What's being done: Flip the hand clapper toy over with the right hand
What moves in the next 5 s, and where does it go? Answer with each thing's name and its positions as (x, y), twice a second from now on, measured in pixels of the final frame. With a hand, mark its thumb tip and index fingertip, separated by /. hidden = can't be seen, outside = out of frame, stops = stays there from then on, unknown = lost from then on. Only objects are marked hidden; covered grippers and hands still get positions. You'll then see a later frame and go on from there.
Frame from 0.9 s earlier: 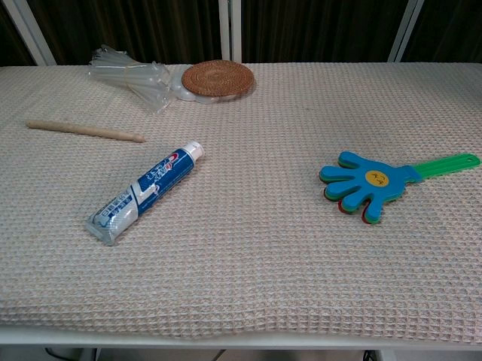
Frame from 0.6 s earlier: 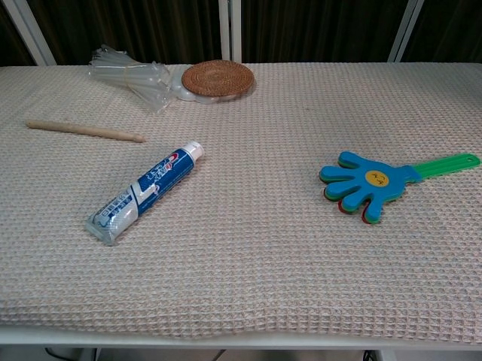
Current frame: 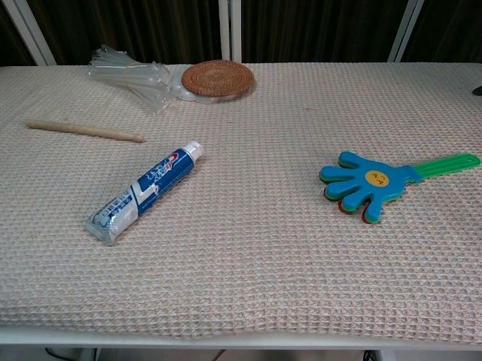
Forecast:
hand clapper toy: (389, 180) (389, 180) (389, 180) (389, 180) (390, 180) (379, 175) (363, 160) (354, 130) (372, 80) (474, 19) (394, 108)
right robot hand: (480, 154)/(472, 92) (419, 181)/(380, 127) (415, 183)/(385, 146) (413, 184)/(392, 160) (413, 184)/(397, 166) (406, 179)/(393, 160) (394, 164)/(383, 143) (384, 138)/(379, 115) (384, 96)/(386, 73) (396, 36)/(413, 29) (413, 108)/(403, 84)

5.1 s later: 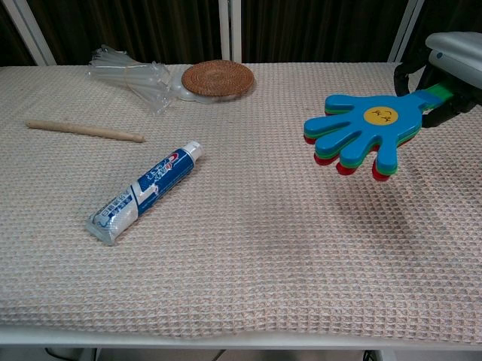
hand clapper toy: (378, 126) hidden (392, 72) (386, 66) hidden (430, 43) (390, 81) hidden (374, 45) (340, 106) (325, 142)
right robot hand: (416, 122)/(401, 96) (424, 17)/(444, 9) (435, 78)/(429, 54) (428, 77)/(426, 54) (454, 23)/(463, 6) (433, 62)/(438, 43) (437, 52)/(444, 36) (436, 28)/(448, 14) (408, 67)/(412, 48) (381, 110)/(378, 90) (373, 137)/(365, 92)

